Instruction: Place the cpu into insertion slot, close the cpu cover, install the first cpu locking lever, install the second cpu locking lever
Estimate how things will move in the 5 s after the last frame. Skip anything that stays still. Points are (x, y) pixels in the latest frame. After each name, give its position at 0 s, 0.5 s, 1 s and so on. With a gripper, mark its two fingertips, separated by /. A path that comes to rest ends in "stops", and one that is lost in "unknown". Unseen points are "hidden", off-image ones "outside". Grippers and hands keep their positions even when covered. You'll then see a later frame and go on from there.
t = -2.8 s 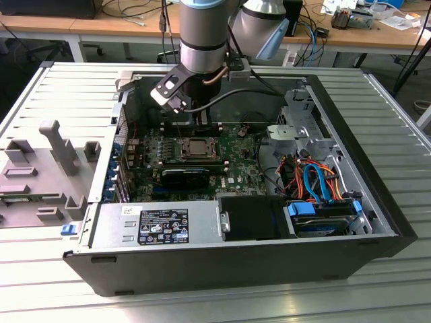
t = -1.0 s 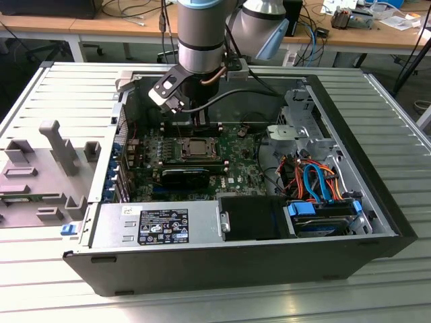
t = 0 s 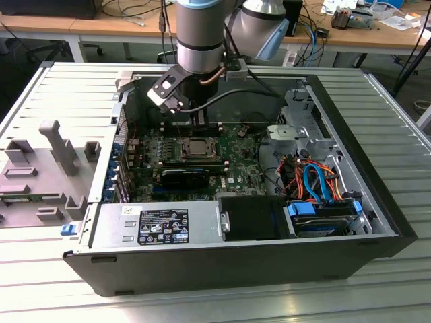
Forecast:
gripper: (197, 136)/(197, 136) (196, 136)/(196, 136) (196, 136)/(196, 136) (195, 136)/(195, 136) (192, 136)/(192, 136) (191, 136)/(191, 136) (191, 136)/(191, 136) (190, 136)/(190, 136) (190, 136)/(190, 136) (189, 137)/(189, 136) (185, 140)/(185, 140)

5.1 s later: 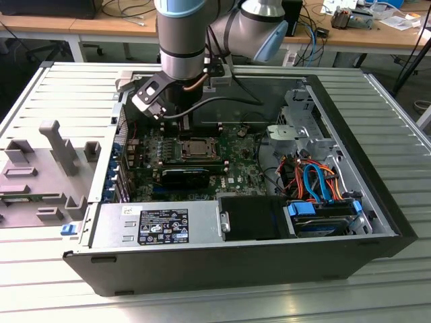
metal CPU locking lever: (179, 130) (179, 130) (179, 132) (178, 132) (179, 134) (179, 141) (181, 145) stops
gripper: (184, 140)/(184, 140) (184, 140)/(184, 140) (183, 141)/(183, 141) (183, 142)/(183, 141) (183, 142)/(182, 142) (180, 146)/(180, 146) (182, 147)/(182, 147) (182, 149)/(182, 148) (182, 148)/(182, 148) (182, 145)/(182, 145) (182, 144)/(182, 144)

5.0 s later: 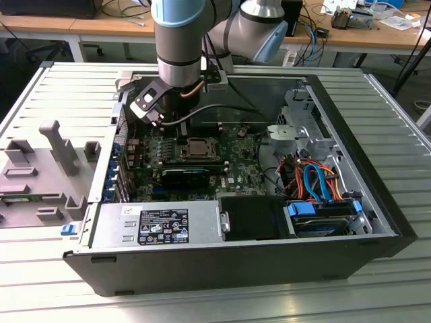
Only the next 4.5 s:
gripper: (182, 144)/(182, 144) (190, 145)/(190, 145) (192, 146)/(192, 146) stops

